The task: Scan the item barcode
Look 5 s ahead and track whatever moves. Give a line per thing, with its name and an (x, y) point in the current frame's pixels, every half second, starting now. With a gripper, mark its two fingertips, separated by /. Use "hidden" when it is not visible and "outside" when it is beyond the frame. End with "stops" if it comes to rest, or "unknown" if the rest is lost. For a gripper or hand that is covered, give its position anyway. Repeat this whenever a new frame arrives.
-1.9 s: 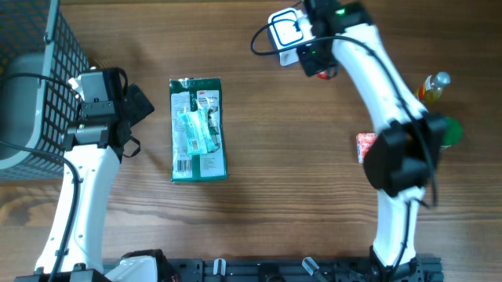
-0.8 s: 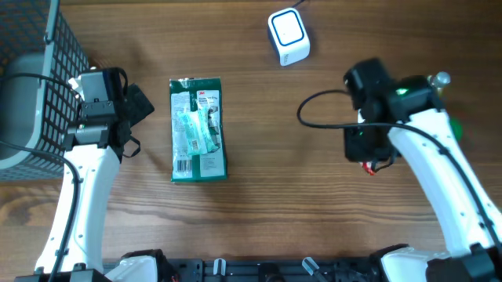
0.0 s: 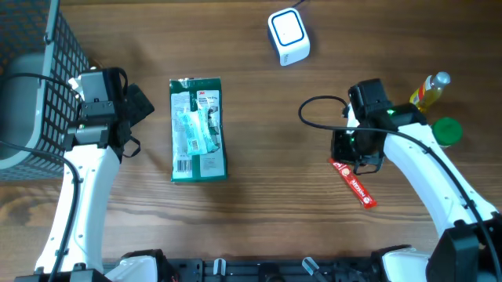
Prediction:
robot's right gripper: (337, 158)/(339, 158) (334, 179)/(334, 179) (344, 163)/(346, 163) (326, 172)/(327, 172) (333, 168)/(334, 169) (331, 159)/(349, 164) (317, 153)/(341, 161) (309, 156)/(331, 163) (312, 166)/(329, 172) (286, 115)/(307, 117) (226, 127)/(252, 122)

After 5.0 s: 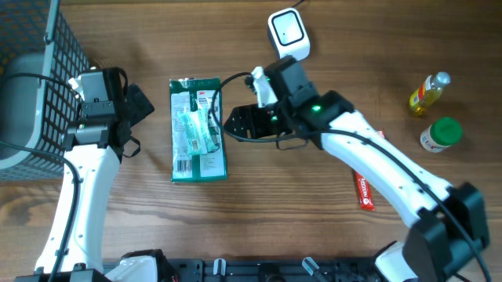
small light teal wipes pack: (197, 132) (197, 132) (197, 132) (197, 132) (197, 132) (202, 129) (239, 125) (261, 134) (260, 141) stops
robot's right gripper: (226, 127)/(252, 122) (225, 129)/(244, 127) (203, 130)/(220, 126) (201, 133)/(216, 129) (200, 132)/(212, 130) (206, 134)/(207, 134) (262, 117)/(263, 117) (268, 145)/(274, 151) (266, 139)/(279, 144) (257, 130)/(257, 130) (250, 140)/(251, 140)

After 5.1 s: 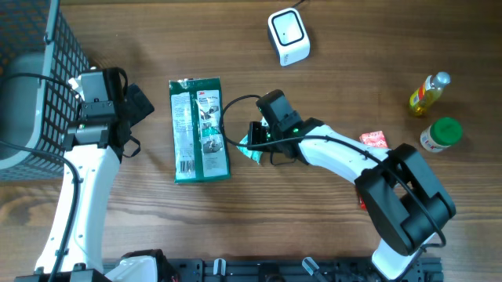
robot's right gripper: (250, 139)/(250, 139) (241, 127)/(241, 127) (247, 150)/(248, 150) (232, 145)/(232, 145) (238, 137)/(238, 137) (253, 135)/(253, 135) (259, 146)/(260, 146) (250, 126)/(250, 126) (243, 144)/(243, 144) (235, 123)/(236, 123) (243, 149)/(243, 149)

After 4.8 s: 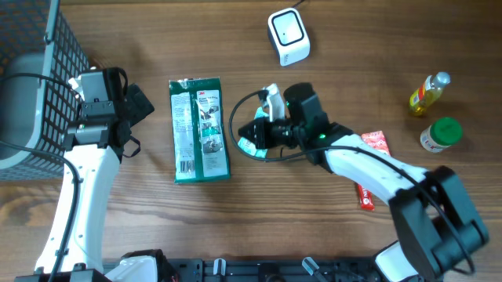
robot's right gripper: (240, 133)/(240, 133) (241, 155)/(241, 155) (238, 119)/(238, 118) (266, 126)/(266, 126) (266, 118)/(267, 118) (275, 117)/(284, 118) (266, 137)/(283, 137) (260, 143)/(278, 143) (261, 136)/(280, 142) (262, 136)/(274, 142) (263, 130)/(274, 137)

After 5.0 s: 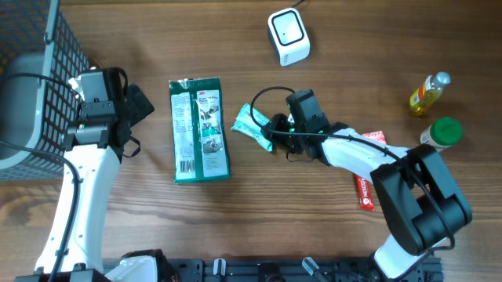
small light teal wipes pack: (256, 127) (256, 127) (263, 123) (257, 146) (258, 147) (258, 148) (262, 127) (267, 107) (298, 30) (300, 20) (297, 30)
robot's right gripper: (263, 130)/(274, 137) (267, 131)/(270, 133) (279, 123)/(280, 123) (272, 141)/(273, 140) (272, 141)/(273, 141) (273, 143)/(273, 142) (276, 141)/(276, 140) (286, 92)/(287, 91) (316, 23)/(317, 22) (301, 18)/(301, 17) (298, 28)/(299, 27)

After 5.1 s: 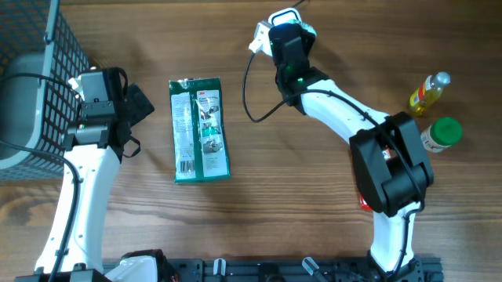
small light teal wipes pack: (296, 31) (291, 35) hidden (311, 144) (324, 172) (332, 169) (338, 167) (338, 167) hidden hidden hidden
robot's right gripper: (296, 32)/(297, 32) (292, 43)/(292, 43) (304, 41)/(304, 41) (316, 138)/(317, 137) (329, 163)/(330, 162) (345, 160)/(355, 161) (331, 151)/(337, 152) (298, 167)/(298, 167) (288, 176)/(288, 176) (299, 186)/(299, 186) (311, 178)/(312, 178)

